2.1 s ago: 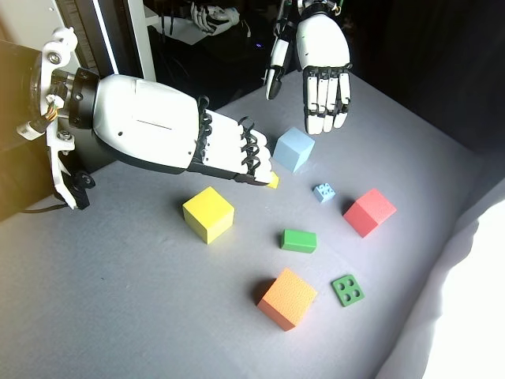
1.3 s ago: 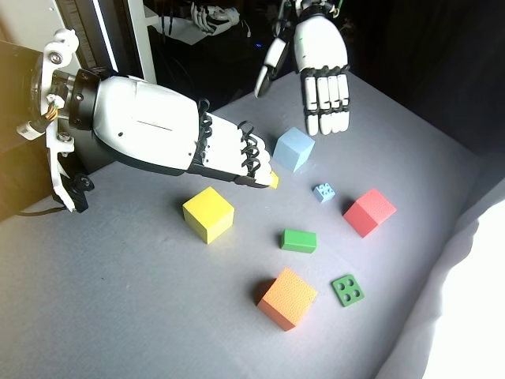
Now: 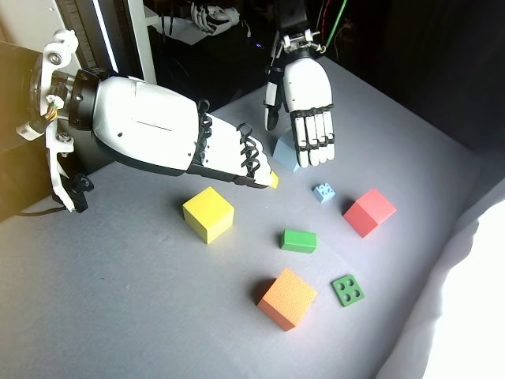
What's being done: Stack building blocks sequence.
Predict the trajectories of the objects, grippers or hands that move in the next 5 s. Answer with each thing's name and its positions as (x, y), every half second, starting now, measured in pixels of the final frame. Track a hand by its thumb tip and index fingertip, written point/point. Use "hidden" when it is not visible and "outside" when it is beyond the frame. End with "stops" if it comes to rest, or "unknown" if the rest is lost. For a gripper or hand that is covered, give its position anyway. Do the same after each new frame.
large light blue cube: (294, 149) (294, 149) (291, 148) (289, 147) (293, 153) (322, 165) (348, 177) (366, 188) (379, 193) (381, 196) (383, 197)
right robot hand: (269, 130)/(305, 166) (274, 133)/(306, 169) (276, 134)/(302, 168) (278, 136)/(298, 167) (286, 141)/(301, 173) (315, 149)/(334, 187) (339, 159)/(365, 199) (355, 171)/(382, 212) (368, 177)/(395, 217) (369, 180)/(396, 220) (368, 184)/(401, 224)

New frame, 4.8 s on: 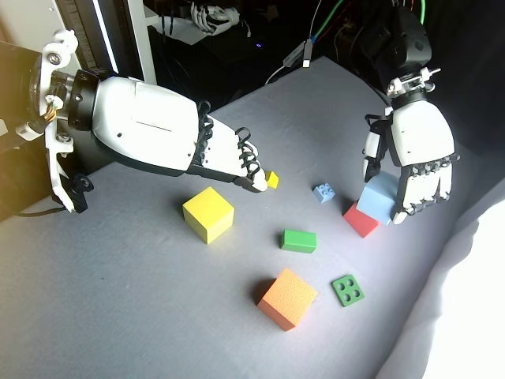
left robot hand: (213, 145)/(256, 152) (213, 145)/(256, 152) (213, 145)/(256, 152) (213, 145)/(260, 149) (206, 154)/(255, 162) (199, 163)/(249, 174) (193, 171)/(246, 185) (190, 178)/(247, 193) (187, 185)/(248, 201) (186, 189)/(249, 206) (185, 192)/(246, 208)
right robot hand: (370, 182)/(397, 222) (365, 188)/(408, 227) (344, 187)/(406, 230) (342, 186)/(408, 228) (326, 168)/(388, 214) (310, 151)/(367, 201) (294, 134)/(347, 187) (282, 122)/(327, 174) (271, 111)/(307, 161) (267, 107)/(302, 156) (279, 114)/(315, 159)

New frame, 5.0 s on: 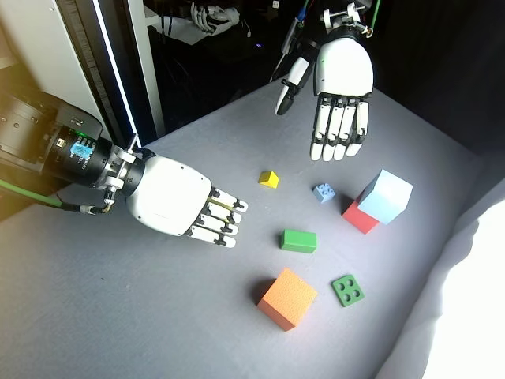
large yellow cube: (208, 214) (206, 209) (203, 206) (218, 212) (243, 232) (269, 256) (292, 276) (301, 282) (310, 287) (300, 288) (297, 291)
left robot hand: (185, 192)/(246, 208) (186, 193)/(243, 215) (187, 193)/(235, 215) (200, 196)/(251, 218) (224, 213)/(279, 242) (249, 233)/(309, 271) (272, 249)/(335, 295) (280, 253)/(343, 302) (289, 256)/(352, 309) (282, 259)/(337, 305) (279, 261)/(331, 310)
right robot hand: (279, 114)/(315, 159) (271, 113)/(307, 159) (262, 108)/(293, 154) (245, 91)/(256, 137) (241, 85)/(247, 129) (240, 82)/(246, 125) (240, 80)/(245, 122) stops

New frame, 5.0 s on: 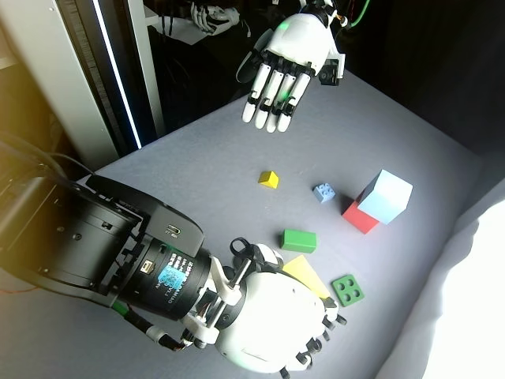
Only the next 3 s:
large yellow cube: (297, 291) (302, 291) (306, 290) (308, 289) (304, 287) stops
left robot hand: (279, 261)/(331, 310) (288, 260)/(338, 315) (300, 257)/(345, 320) (303, 257)/(351, 326) (309, 253)/(346, 328) (305, 209)/(377, 310) (212, 214)/(303, 282)

